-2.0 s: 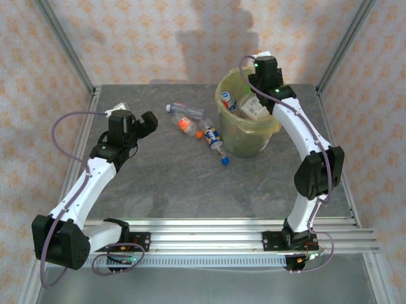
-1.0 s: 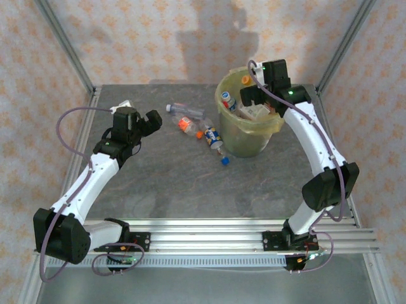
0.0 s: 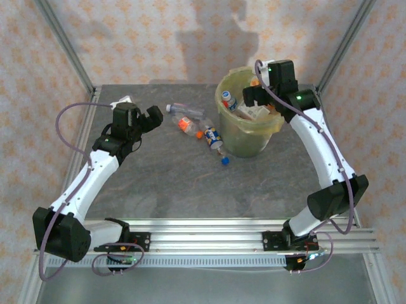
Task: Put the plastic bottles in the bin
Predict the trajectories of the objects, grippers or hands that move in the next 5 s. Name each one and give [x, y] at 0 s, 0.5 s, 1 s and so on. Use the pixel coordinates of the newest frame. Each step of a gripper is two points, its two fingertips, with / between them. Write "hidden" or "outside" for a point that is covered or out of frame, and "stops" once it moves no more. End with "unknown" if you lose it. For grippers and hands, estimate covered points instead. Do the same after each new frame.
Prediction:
small clear bottle with orange cap and label: [187, 125] [187, 125] [187, 125] [187, 125] [187, 125] [187, 125] [186, 126] [184, 129] [181, 122] [194, 94] [219, 79]
robot's left gripper: [135, 122]/[156, 112] [135, 122]/[156, 112] [134, 121]/[155, 110] [134, 120]/[155, 109] [146, 113]/[166, 102] [164, 124]/[182, 113] [171, 128]/[187, 117] [173, 130]/[185, 122] [169, 128]/[179, 122] [180, 80]/[192, 75] [221, 65]/[233, 66]
robot's right gripper: [249, 93]/[275, 87] [234, 92]/[257, 86] [248, 91]/[276, 86] [247, 93]/[269, 91] [258, 87]/[287, 88] [260, 91]/[288, 93] [259, 93]/[288, 94] [259, 95]/[288, 96] [261, 95]/[289, 97] [264, 95]/[293, 97] [262, 97]/[290, 100]

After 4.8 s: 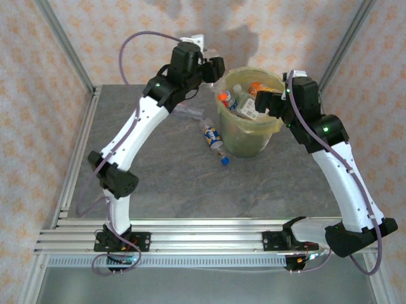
small clear bottle with orange cap and label: [215, 73] [226, 87] [233, 98] [233, 103] [234, 107] [234, 108] hidden [234, 108] stops
robot's left gripper: [206, 63]/[219, 62] [229, 70]/[242, 72] [224, 75]/[245, 80] [226, 73]/[236, 76] [227, 80]/[237, 83] [220, 75]/[236, 79] [127, 71]/[151, 57] [102, 118]/[119, 98] [96, 130]/[113, 109] stops
robot's right gripper: [263, 96]/[292, 99] [258, 98]/[286, 101] [258, 98]/[285, 100] [257, 97]/[284, 100] [257, 97]/[284, 100] [253, 94]/[280, 97] [218, 97]/[246, 91] [182, 107]/[203, 98] [184, 131]/[202, 120] [198, 136]/[214, 127] [198, 142]/[213, 134]

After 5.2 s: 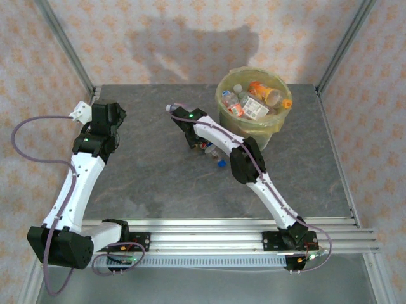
Pepsi bottle with blue cap: [205, 145] [192, 134] [204, 121] [224, 108] [243, 95] [248, 95] [250, 98] [251, 100] [249, 101] stops
robot's left gripper: [94, 130]/[110, 109] [94, 130]/[111, 109] [96, 130]/[112, 109] [97, 130]/[113, 109] [97, 130]/[113, 109] [98, 130]/[115, 110] [98, 130]/[115, 109] [98, 129]/[114, 109] [98, 129]/[114, 109] [101, 126]/[118, 106] [137, 107]/[155, 91]
robot's right gripper: [197, 143]/[209, 136] [181, 140]/[188, 136] [223, 73]/[234, 69] [246, 64]/[256, 59] [242, 73]/[250, 68] [248, 81]/[258, 73] [243, 86]/[260, 75] [244, 76]/[262, 68] [241, 79]/[256, 72] [239, 80]/[254, 73] [239, 71]/[267, 64]

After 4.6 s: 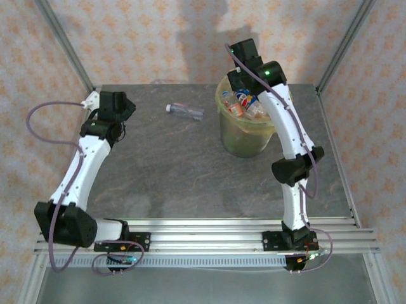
clear purple-tinted bottle with white cap: [186, 111] [186, 111] [186, 111] [186, 111] [185, 113] [180, 113] [178, 94] [195, 84] [207, 84] [224, 81] [258, 72]
robot's left gripper: [106, 123]/[123, 104] [145, 105]/[162, 89] [163, 107]/[176, 92] [168, 114]/[181, 100] [175, 118]/[186, 107] [174, 119]/[180, 114] [168, 91]/[174, 84] [192, 82]/[199, 76] [205, 83]/[213, 78] [207, 82]/[223, 68] [183, 69]/[199, 54]
robot's right gripper: [238, 79]/[255, 72] [240, 72]/[269, 66] [245, 87]/[274, 84] [251, 90]/[281, 89] [250, 91]/[279, 90] [248, 94]/[277, 93] [241, 99]/[268, 100] [211, 103]/[231, 103] [202, 101]/[221, 100] [210, 99]/[221, 98] [253, 90]/[266, 87]

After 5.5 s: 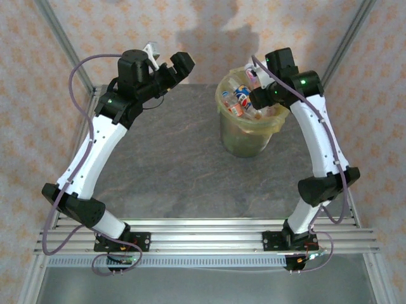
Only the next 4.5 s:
clear purple-tinted bottle with white cap: [258, 85] [257, 92] stops
robot's left gripper: [174, 75]/[191, 60] [174, 75]/[190, 60] [169, 79]/[186, 65] [120, 121]/[144, 110] [106, 156]/[131, 146] [105, 151]/[128, 142] [109, 146]/[132, 139] [121, 145]/[143, 142] stops
robot's right gripper: [256, 99]/[271, 92] [260, 98]/[278, 88] [257, 94]/[281, 85] [290, 118]/[321, 124] [296, 152]/[320, 165] [296, 140]/[317, 153] [286, 136]/[307, 145] [280, 139]/[301, 147] stops

